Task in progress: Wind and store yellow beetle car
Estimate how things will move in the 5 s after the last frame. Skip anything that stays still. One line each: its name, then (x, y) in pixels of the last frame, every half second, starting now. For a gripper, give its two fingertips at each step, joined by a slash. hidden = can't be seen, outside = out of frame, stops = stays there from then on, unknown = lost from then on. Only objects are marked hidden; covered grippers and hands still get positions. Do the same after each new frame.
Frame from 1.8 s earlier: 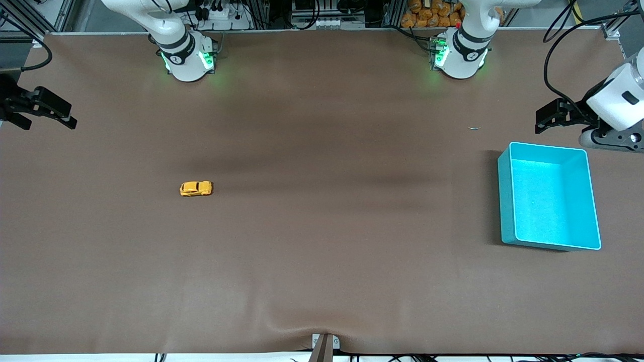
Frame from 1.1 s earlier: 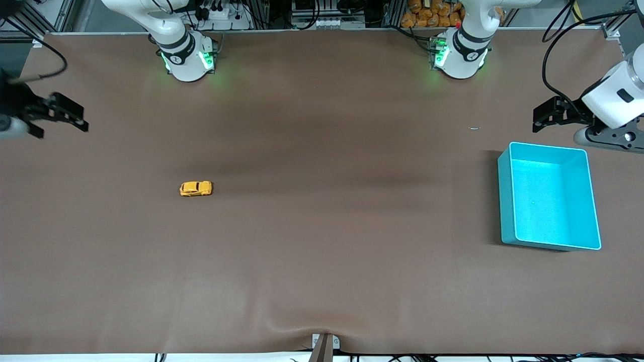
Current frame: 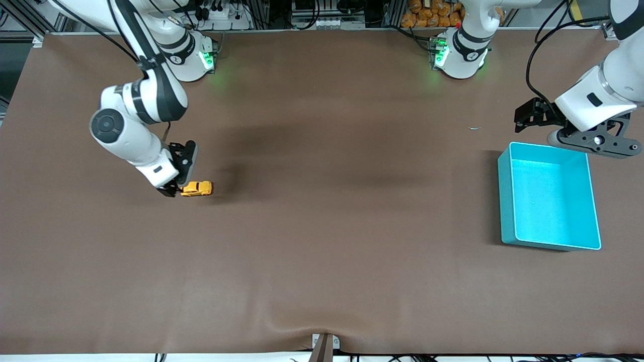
yellow beetle toy car: (196, 188) (196, 188) (196, 188) (196, 188) (196, 188) (193, 188) (183, 189) (163, 190) (146, 191) (137, 191) (131, 191)
robot's left gripper: (518, 129)/(560, 138) (520, 130)/(561, 138) (518, 132)/(559, 139) (516, 133)/(556, 141) (515, 133)/(555, 141) (515, 133)/(555, 141) (515, 133)/(555, 141) (514, 134)/(554, 141) (513, 134)/(552, 141) (511, 136)/(550, 144) (509, 138)/(548, 145)
robot's right gripper: (180, 191)/(187, 164) (187, 197)/(190, 172) (193, 198)/(194, 176) (194, 194)/(194, 180) (194, 193)/(194, 183) (191, 193)/(192, 183) (181, 194)/(182, 184) (159, 195)/(160, 185) (141, 195)/(142, 185) (132, 195)/(134, 186) (127, 196)/(130, 183)

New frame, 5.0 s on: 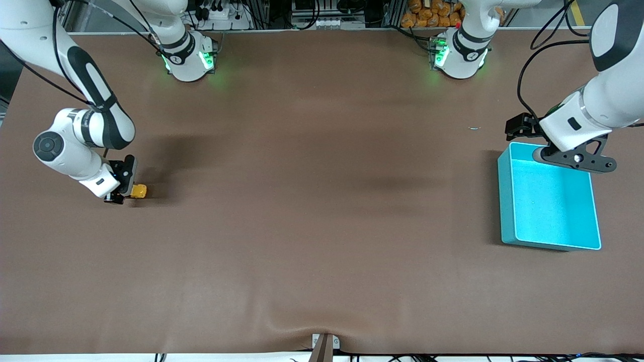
yellow beetle toy car: (131, 191) (151, 191) (263, 199) (430, 199) (463, 192) (474, 189) (474, 189) (474, 189) (474, 189) (474, 193) (495, 195)
robot's left gripper: (509, 138)/(548, 145) (506, 138)/(544, 146) (500, 140)/(537, 147) (474, 148)/(508, 150) (469, 148)/(502, 150) (466, 162)/(494, 153) (460, 184)/(478, 166) (469, 193)/(481, 173) (467, 197)/(479, 178) (469, 198)/(475, 189) (483, 198)/(492, 190)
robot's right gripper: (127, 196)/(130, 183) (110, 200)/(114, 174) (100, 204)/(104, 177) (93, 213)/(101, 185) (72, 223)/(85, 193) (35, 221)/(66, 192) (44, 192)/(83, 175) (33, 159)/(75, 150) (41, 139)/(84, 134) (39, 139)/(82, 136) (37, 142)/(80, 140)

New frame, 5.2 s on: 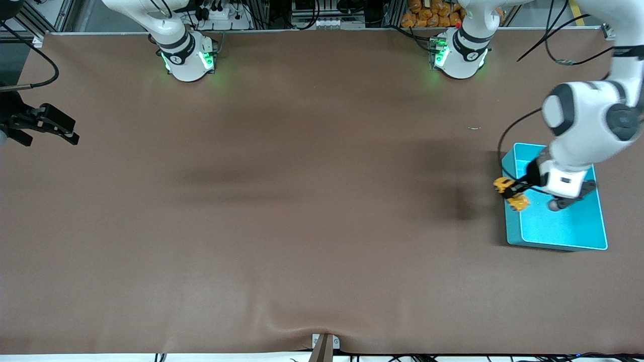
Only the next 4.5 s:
yellow beetle toy car: (511, 194) (552, 194) (562, 200) (553, 201) (544, 205) stops
robot's left gripper: (505, 196)/(515, 189) (551, 190)/(564, 188) (553, 199)/(567, 202) (548, 198)/(561, 200) (543, 203)/(572, 209) (535, 188)/(570, 195) (518, 138)/(557, 141) (515, 116)/(557, 118) (521, 115)/(563, 117) (521, 115)/(563, 117)

